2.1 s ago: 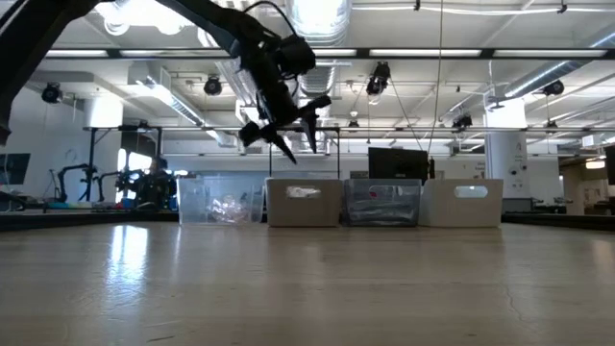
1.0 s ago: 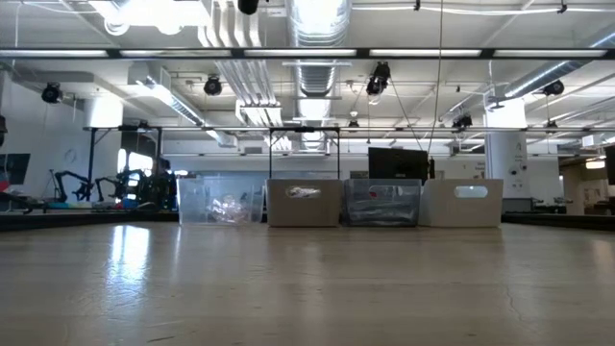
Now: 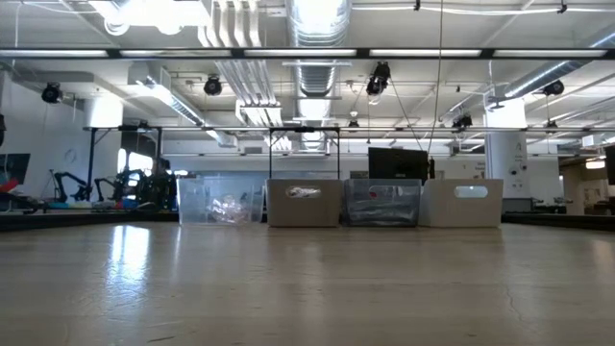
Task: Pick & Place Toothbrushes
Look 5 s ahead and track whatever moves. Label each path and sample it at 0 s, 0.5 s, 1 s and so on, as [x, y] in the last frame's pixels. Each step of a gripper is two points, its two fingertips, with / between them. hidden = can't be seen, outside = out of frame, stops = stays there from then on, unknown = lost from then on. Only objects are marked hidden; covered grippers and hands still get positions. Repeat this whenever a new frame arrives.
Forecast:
robot's left gripper: outside outside outside outside outside [299, 0]/outside [302, 72]/[316, 67] [302, 89]/[318, 82] stops
robot's right gripper: outside outside [574, 2]/[574, 2] [561, 19]/[561, 19] [561, 19]/[561, 19] [561, 18]/[561, 19] [561, 18]/[561, 18] [561, 18]/[561, 18] [561, 18]/[561, 18] [561, 19]/[561, 19] [542, 42]/[542, 42]

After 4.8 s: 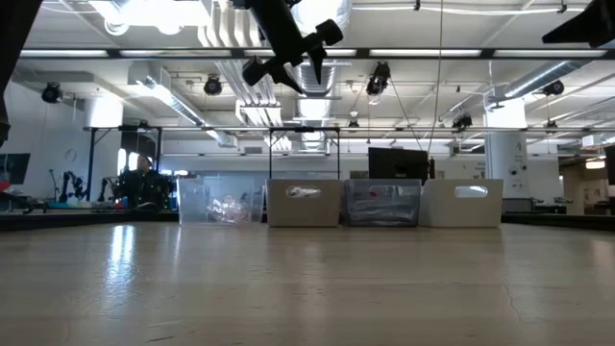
robot's left gripper: [299, 90]/[315, 81] [306, 86]/[321, 76] [317, 110]/[333, 100] [284, 156]/[302, 153] [272, 169]/[291, 170] [266, 183]/[284, 184] [271, 171]/[289, 172] [277, 181]/[295, 182] [278, 194]/[296, 194] [285, 197]/[291, 197] [294, 178]/[297, 178]

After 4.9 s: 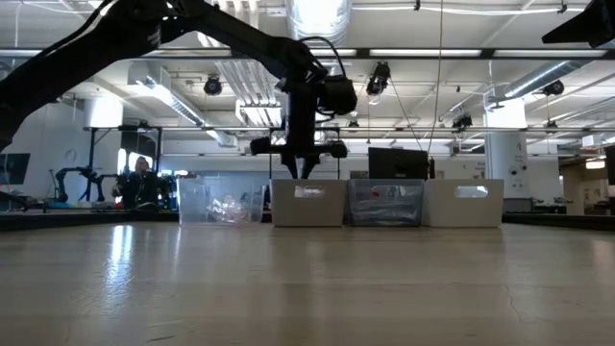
toothbrush in clear wrapper: [306, 189] [308, 145] [314, 140] [313, 172] [309, 193] stops
robot's left gripper: [294, 185]/[297, 185] [297, 137]/[299, 136] [301, 141]/[303, 141] [304, 176]/[306, 175] [301, 198]/[302, 197] [305, 196]/[310, 193] [298, 189]/[308, 185] [297, 129]/[309, 124] [273, 40]/[286, 33] outside outside

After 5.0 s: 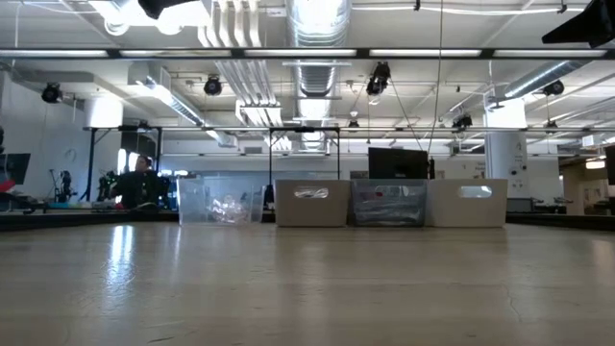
robot's left gripper: outside [176, 7]/outside [166, 69]/[161, 63] [166, 88]/[161, 82] stops
robot's right gripper: [542, 42]/[542, 42] [542, 42]/[542, 42] [542, 42]/[542, 42] [542, 42]/[542, 42] [542, 42]/[542, 42] [542, 42]/[542, 42] outside [478, 46]/[478, 46] [475, 98]/[475, 98] stops

